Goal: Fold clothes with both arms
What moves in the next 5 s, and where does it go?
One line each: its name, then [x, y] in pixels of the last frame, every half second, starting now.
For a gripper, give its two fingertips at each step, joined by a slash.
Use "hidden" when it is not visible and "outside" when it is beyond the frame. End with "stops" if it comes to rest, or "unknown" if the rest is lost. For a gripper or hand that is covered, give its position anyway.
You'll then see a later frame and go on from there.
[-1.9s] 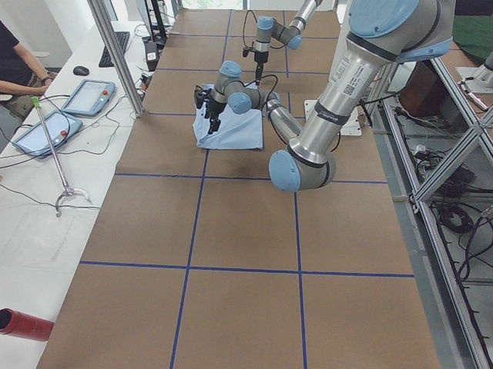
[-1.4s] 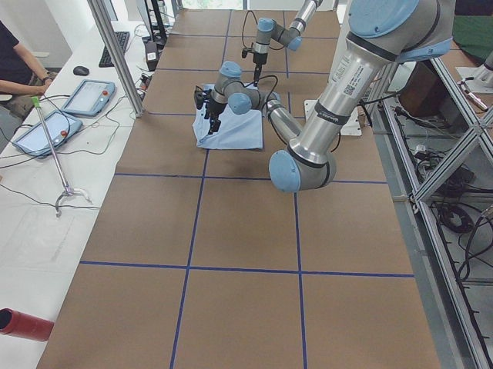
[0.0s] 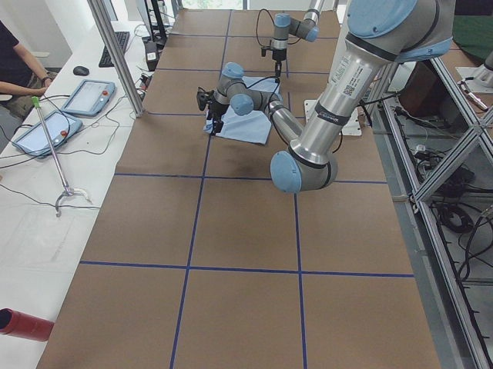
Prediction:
light blue shirt: [244, 110] [254, 106] [263, 103] [271, 100] [270, 101] [269, 101] [268, 101] [266, 101] [254, 103] [244, 110] [238, 113]
robot's left gripper: [214, 135]/[211, 121] [218, 133]/[215, 119] [239, 132]/[234, 117] [275, 134]/[266, 122] [283, 136]/[273, 125] [281, 136]/[275, 130] [278, 133]/[277, 132] [269, 132]/[269, 131] [237, 128]/[237, 128] [205, 131]/[205, 131] [185, 126]/[185, 126]
robot's right gripper: [294, 82]/[294, 82] [317, 85]/[315, 82] [300, 81]/[297, 77] [277, 73]/[275, 69] [272, 74]/[271, 70] [270, 74]/[269, 70] [270, 73]/[269, 70] [269, 73]/[268, 70] [268, 72]/[267, 69] [263, 73]/[263, 70] [261, 75]/[261, 72]

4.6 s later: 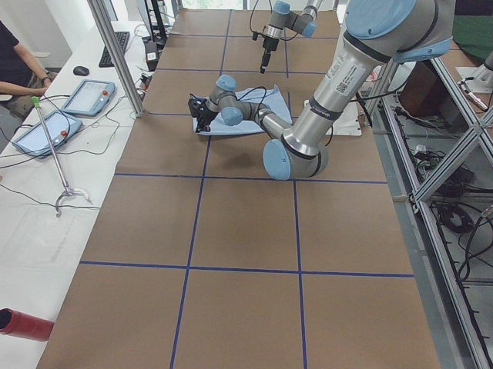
light blue shirt: [242, 112] [236, 113] [231, 114] [226, 115] stops
robot's left gripper: [198, 132]/[198, 131] [183, 125]/[183, 125] [174, 130]/[173, 125] [177, 136]/[176, 121] [190, 125]/[189, 109] [194, 124]/[193, 108] stops
robot's right gripper: [262, 74]/[262, 71] [261, 75]/[261, 72] [261, 77]/[261, 74] [257, 86]/[257, 80] [258, 95]/[254, 86] [266, 101]/[257, 92] [268, 104]/[260, 97] [267, 105]/[262, 99] [266, 104]/[262, 101] stops

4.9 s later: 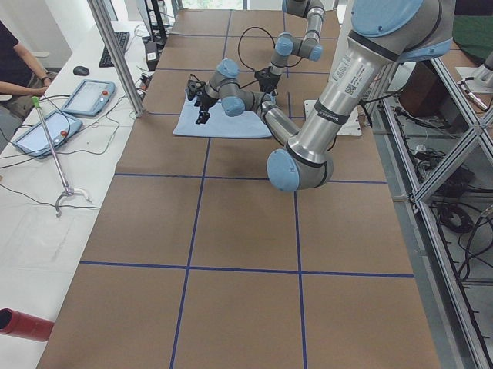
robot's left gripper: [197, 123]/[196, 107] [197, 122]/[196, 106] [200, 124]/[199, 108] [200, 124]/[199, 109] [219, 125]/[215, 109] [258, 129]/[249, 115] [278, 129]/[267, 119] [283, 131]/[273, 122] [282, 131]/[274, 123] [277, 129]/[275, 126] [276, 126]/[276, 126]
robot's right gripper: [264, 102]/[263, 102] [262, 98]/[262, 97] [268, 88]/[268, 88] [265, 84]/[264, 81] [259, 81]/[256, 73] [256, 75]/[255, 69] stops

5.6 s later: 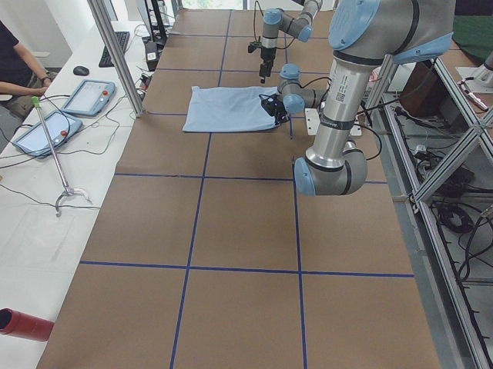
light blue shirt: [233, 109] [233, 109] [233, 109] [233, 109] [233, 109] [233, 109] [233, 109] [235, 110] [238, 110] [241, 111] [243, 112]
robot's left gripper: [277, 125]/[276, 124] [277, 125]/[276, 124] [277, 124]/[276, 123] [276, 123]/[276, 123] [276, 123]/[276, 123] [276, 123]/[276, 122] [276, 123]/[276, 122] [275, 122]/[275, 122] [276, 120]/[276, 120] [290, 120]/[289, 119] [295, 120]/[294, 120]
robot's right gripper: [264, 85]/[269, 79] [271, 94]/[278, 87] [273, 96]/[280, 89] [275, 97]/[281, 89] [275, 98]/[282, 90] [276, 98]/[281, 92] [277, 98]/[279, 95] [276, 96]/[276, 96] [276, 95]/[276, 94] [288, 91]/[288, 91] [292, 91]/[292, 90]

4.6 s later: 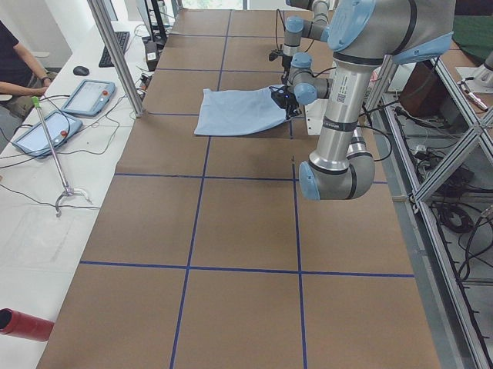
light blue shirt: [242, 111] [243, 113] [242, 114] [237, 114] [233, 114] [230, 114] [227, 113] stops
robot's left gripper: [293, 121]/[292, 120] [292, 119]/[292, 119] [271, 114]/[271, 114] [247, 117]/[247, 117] [235, 116]/[235, 115] [213, 120]/[212, 119] [199, 132]/[195, 119] [194, 133]/[190, 117] [178, 151]/[179, 134] [155, 202]/[165, 183] [163, 260]/[181, 238]
robot's right gripper: [291, 91]/[291, 90] [288, 90]/[289, 90] [264, 88]/[265, 88] [242, 88]/[242, 88] [232, 89]/[232, 89] [216, 92]/[216, 92] [198, 91]/[205, 88] [197, 86]/[205, 81] [201, 65]/[204, 59] [206, 32]/[206, 26] [224, 16]/[223, 12]

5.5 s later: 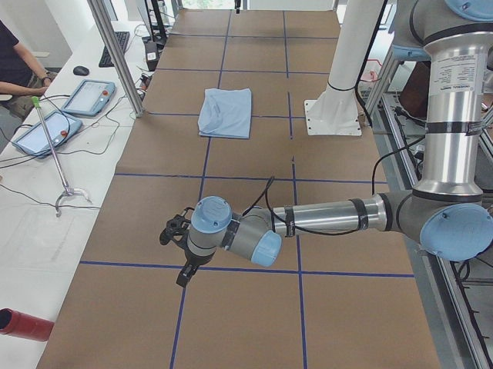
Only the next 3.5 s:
robot's left gripper: [187, 282]/[203, 258] [203, 281]/[215, 255] [214, 274]/[223, 248] [214, 275]/[223, 248] [214, 274]/[223, 247] [215, 274]/[222, 247] [218, 269]/[224, 241] [219, 268]/[224, 241]
robot's right gripper: [240, 15]/[239, 11] [242, 15]/[242, 11] [242, 10]/[244, 5] stops

